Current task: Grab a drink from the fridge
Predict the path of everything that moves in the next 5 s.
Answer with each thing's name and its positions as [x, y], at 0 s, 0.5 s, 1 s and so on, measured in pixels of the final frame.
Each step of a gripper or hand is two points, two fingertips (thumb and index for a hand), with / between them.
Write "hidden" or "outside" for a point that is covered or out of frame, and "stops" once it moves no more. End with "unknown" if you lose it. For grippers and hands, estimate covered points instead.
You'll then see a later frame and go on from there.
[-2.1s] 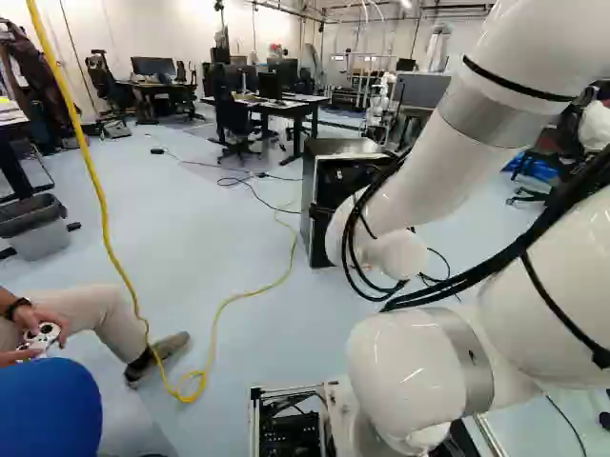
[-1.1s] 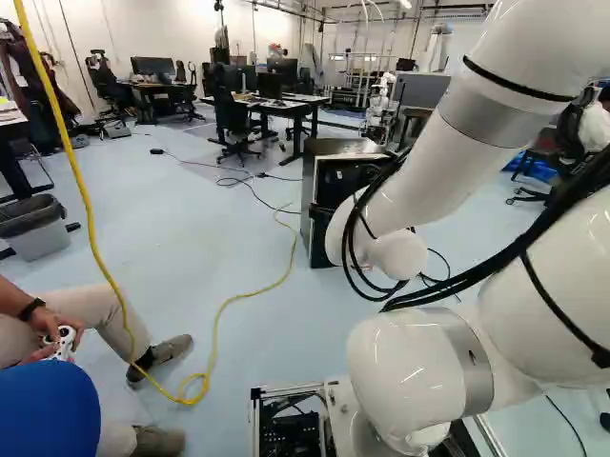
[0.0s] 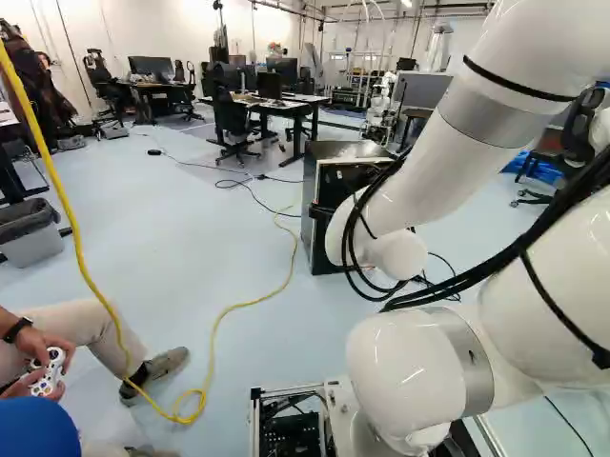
black mini fridge door: [351, 218] [353, 222] [354, 226] [346, 230] [347, 234] [349, 239] [351, 243] [352, 246] stops
white game controller: [47, 371] [34, 391] [20, 414] [0, 443] hidden hidden hidden hidden hidden hidden hidden
hand on the left: [43, 372]/[63, 385] [29, 393]/[51, 405] [16, 411]/[42, 421] outside outside outside outside outside outside outside outside
hand on the right: [46, 362]/[66, 368] [32, 381]/[55, 386] [17, 405]/[39, 411] [0, 439]/[10, 451] outside outside outside outside outside outside outside

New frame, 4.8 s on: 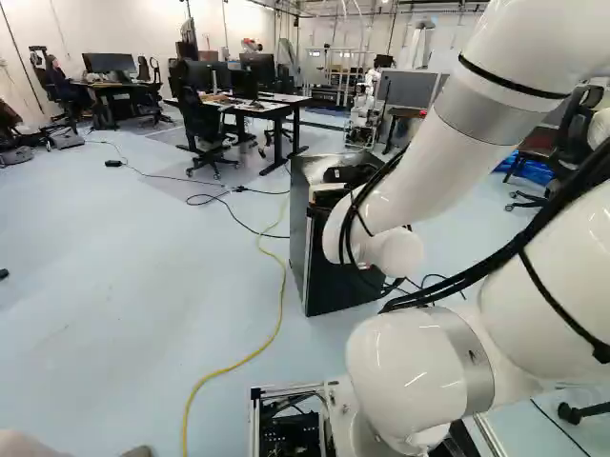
robot's right gripper: [313, 201]/[354, 200] [308, 198]/[349, 199] [304, 196]/[345, 200] [300, 202]/[341, 207] [297, 206]/[338, 212] [294, 205]/[334, 212] [291, 202]/[329, 209] [289, 199]/[326, 207] [292, 198]/[327, 209] [299, 195]/[331, 209] [301, 193]/[332, 208]

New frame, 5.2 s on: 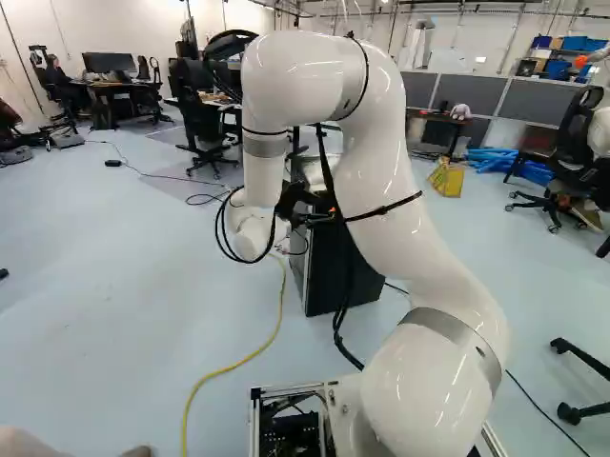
black mini fridge door: [353, 249] [353, 249] [353, 249] [353, 249] [353, 249] [353, 249] [353, 249] [353, 249] [356, 255] [360, 264] [365, 270]
robot's right gripper: [302, 193]/[333, 208] [305, 192]/[335, 208] [305, 194]/[336, 209] [309, 197]/[340, 211] [310, 197]/[342, 212] [311, 195]/[342, 210] [312, 195]/[343, 209] [316, 195]/[347, 210] [320, 197]/[352, 212] [325, 202]/[359, 217] [330, 208]/[366, 222]

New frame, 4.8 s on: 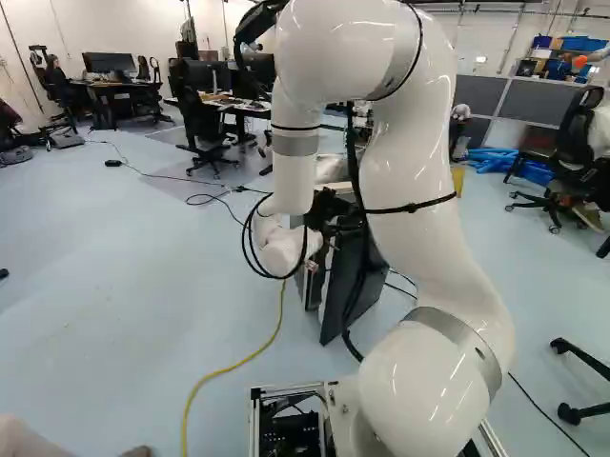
black mini fridge door: [363, 268] [368, 273] [370, 276] [372, 277] [376, 281] [383, 284] [393, 287] [403, 288] [412, 287] [421, 286] [429, 283]
robot's right gripper: [328, 206]/[363, 220] [335, 212]/[372, 225] [344, 218]/[383, 232] [355, 225]/[397, 239] [369, 232]/[414, 247] [387, 238]/[435, 255] [409, 246]/[461, 267] [430, 249]/[482, 277] [445, 247]/[492, 280] [460, 245]/[502, 281] [474, 242]/[510, 280]

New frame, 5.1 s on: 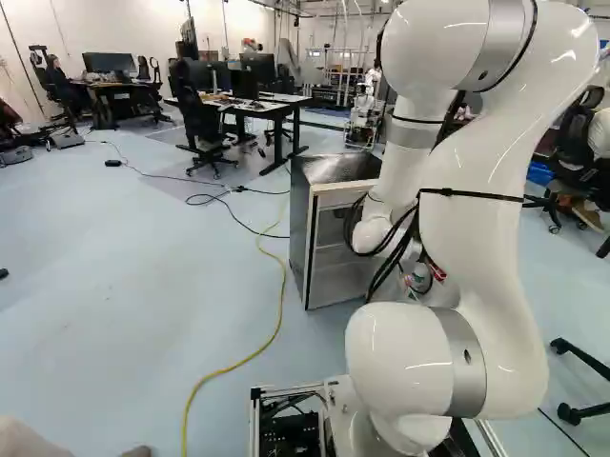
black mini fridge door: [431, 283] [437, 279] [443, 276] stops
robot's right gripper: [477, 242]/[512, 280] [491, 240]/[521, 279] [505, 238]/[531, 278] [514, 237]/[536, 276] [499, 232]/[533, 270] [475, 226]/[517, 259] [440, 221]/[487, 246] [404, 215]/[450, 231] [377, 214]/[420, 225] [362, 221]/[402, 229] [360, 230]/[399, 237]

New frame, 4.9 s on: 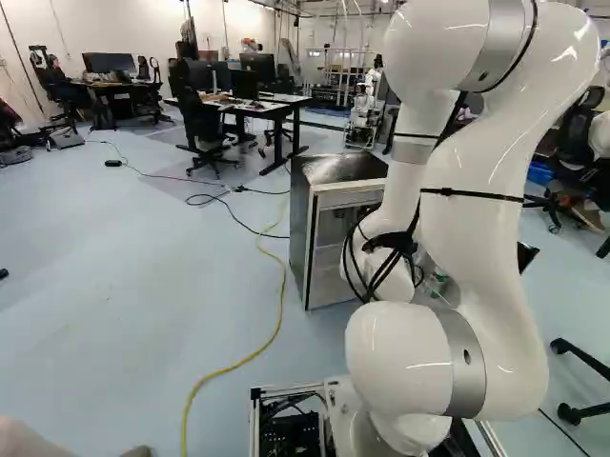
robot's right gripper: [360, 228]/[400, 235] [357, 234]/[395, 241] [353, 237]/[389, 243] [350, 239]/[384, 245] [349, 241]/[381, 246] [347, 242]/[378, 247] [344, 239]/[374, 244] [343, 234]/[372, 239] [343, 230]/[371, 234] [342, 227]/[369, 231] [341, 226]/[368, 230]

